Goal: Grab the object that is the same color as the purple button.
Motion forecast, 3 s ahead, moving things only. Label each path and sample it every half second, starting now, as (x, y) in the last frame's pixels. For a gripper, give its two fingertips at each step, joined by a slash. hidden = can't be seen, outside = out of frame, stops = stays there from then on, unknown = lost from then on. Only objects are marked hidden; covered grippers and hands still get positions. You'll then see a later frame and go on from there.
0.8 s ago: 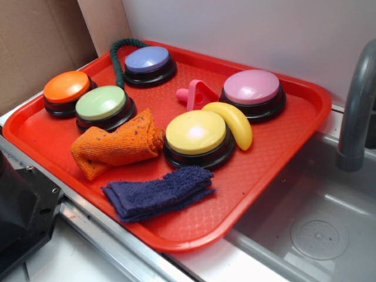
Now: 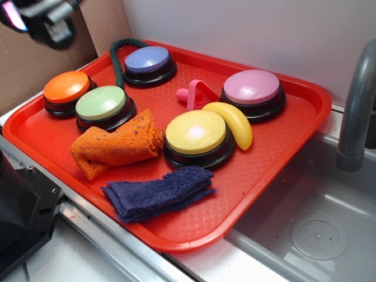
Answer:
dark blue folded cloth: (158, 194) (158, 194) (158, 194) (154, 194) (146, 194) (139, 194) (116, 138)
robot's right gripper: (35, 34)/(64, 45) (105, 109)/(143, 126) (140, 163)/(176, 181) (172, 193)/(207, 212) (178, 199)/(206, 216) (167, 197)/(185, 208) (147, 132)/(163, 139)

